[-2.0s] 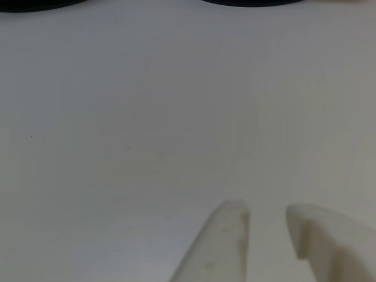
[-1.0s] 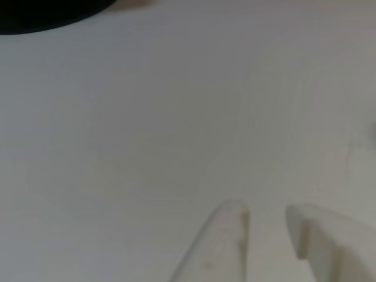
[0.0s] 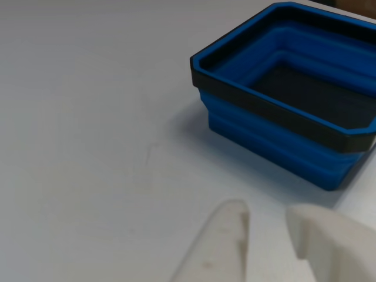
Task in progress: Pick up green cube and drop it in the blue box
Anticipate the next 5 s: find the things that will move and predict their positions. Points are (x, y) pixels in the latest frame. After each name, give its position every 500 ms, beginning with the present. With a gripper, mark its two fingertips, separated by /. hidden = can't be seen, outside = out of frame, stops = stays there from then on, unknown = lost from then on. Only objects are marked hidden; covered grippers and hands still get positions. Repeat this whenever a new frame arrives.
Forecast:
green cube: hidden hidden (163, 275) (167, 279) (192, 233) (217, 188) (237, 152) (236, 155) (235, 159) (242, 163) (260, 167)

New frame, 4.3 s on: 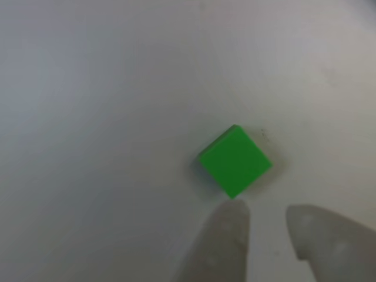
green cube: (234, 161) (252, 165) (270, 169) (285, 173) (285, 173) (281, 166) (267, 135) (280, 122) (321, 172) (324, 179) (342, 211)
white robot gripper: (239, 203)/(290, 208) (239, 203)/(290, 208) (239, 203)/(290, 208) (239, 203)/(299, 208) (239, 203)/(342, 208) (239, 203)/(375, 209) stops

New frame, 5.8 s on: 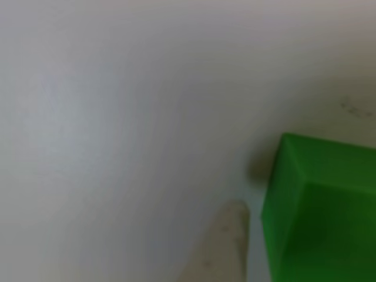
green cube: (330, 214) (330, 214) (330, 214) (330, 214) (326, 213) (313, 209) stops

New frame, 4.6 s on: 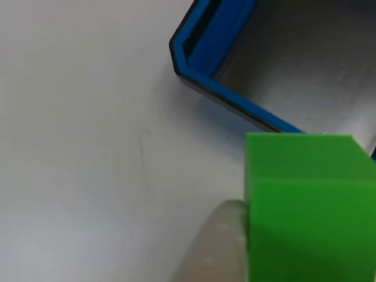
green cube: (313, 209) (313, 209) (313, 209) (313, 209) (313, 209) (275, 189) (245, 168) (233, 133) (206, 28) hidden hidden
white robot gripper: (239, 203)/(375, 204) (239, 203)/(375, 204) (239, 203)/(375, 204) (239, 203)/(375, 204) (239, 203)/(375, 204) (239, 203)/(375, 206) (239, 203)/(375, 207) (239, 203)/(375, 207) (239, 203)/(369, 206) (239, 203)/(334, 204) (239, 203)/(295, 208)

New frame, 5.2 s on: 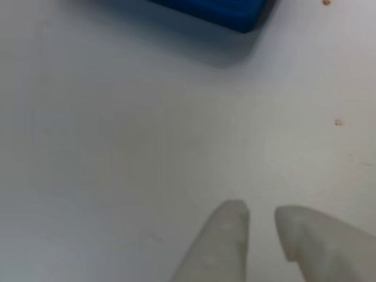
green cube: hidden (220, 43) (243, 108) (314, 164) hidden hidden hidden hidden hidden hidden hidden

